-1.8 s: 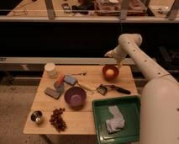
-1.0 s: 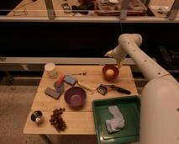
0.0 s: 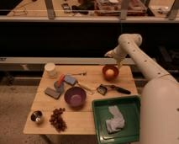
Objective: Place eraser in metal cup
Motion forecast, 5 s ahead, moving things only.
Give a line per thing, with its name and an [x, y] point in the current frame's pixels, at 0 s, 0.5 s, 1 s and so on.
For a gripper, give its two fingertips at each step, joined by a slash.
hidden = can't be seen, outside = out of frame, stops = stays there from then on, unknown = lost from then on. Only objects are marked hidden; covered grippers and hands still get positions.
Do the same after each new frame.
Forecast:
robot's right gripper: [118, 67]/[106, 56] [116, 65]/[102, 56] [103, 66]/[85, 66] [94, 67]/[75, 72] [89, 59]/[72, 67] [69, 54]/[55, 66] [56, 59]/[46, 74] [54, 66]/[45, 81] [52, 67]/[43, 82] [45, 71]/[35, 85] [49, 74]/[38, 88]

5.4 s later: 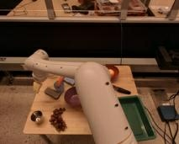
grey eraser: [52, 93] [52, 93] [52, 93] [52, 93] [52, 93] [53, 94] [53, 94] [52, 91] [50, 87] [43, 82] [35, 83]
robot's right gripper: [48, 77]/[37, 91] [49, 81]/[39, 95] [50, 83]/[40, 96] [52, 84]/[41, 97] [52, 86]/[43, 96] [49, 90]/[47, 92] [48, 91]/[47, 92] [48, 90]/[47, 92] [45, 84]/[44, 85] [37, 75]/[36, 76] [27, 77]/[27, 79]

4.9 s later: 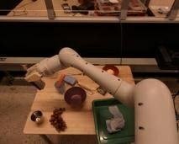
grey eraser: [36, 82] [30, 89] [24, 97] [25, 100] [26, 105] [27, 110] [27, 112] [29, 112] stops
robot's right gripper: [29, 76]/[28, 78] [25, 85]/[25, 87] [15, 95]/[15, 97] [16, 94]/[15, 97] [18, 105]/[18, 108] [17, 110]/[17, 112] [18, 111]/[18, 113] [21, 111]/[21, 113] [23, 110]/[23, 113] [22, 111]/[22, 114] [21, 109]/[22, 118]

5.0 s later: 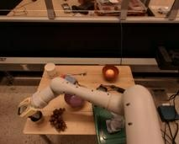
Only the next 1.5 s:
grey eraser: [29, 113] [30, 114] [28, 116] [18, 120]
robot's right gripper: [21, 109]/[22, 118] [22, 104]/[25, 124] [24, 102]/[26, 123] [25, 100]/[26, 122]

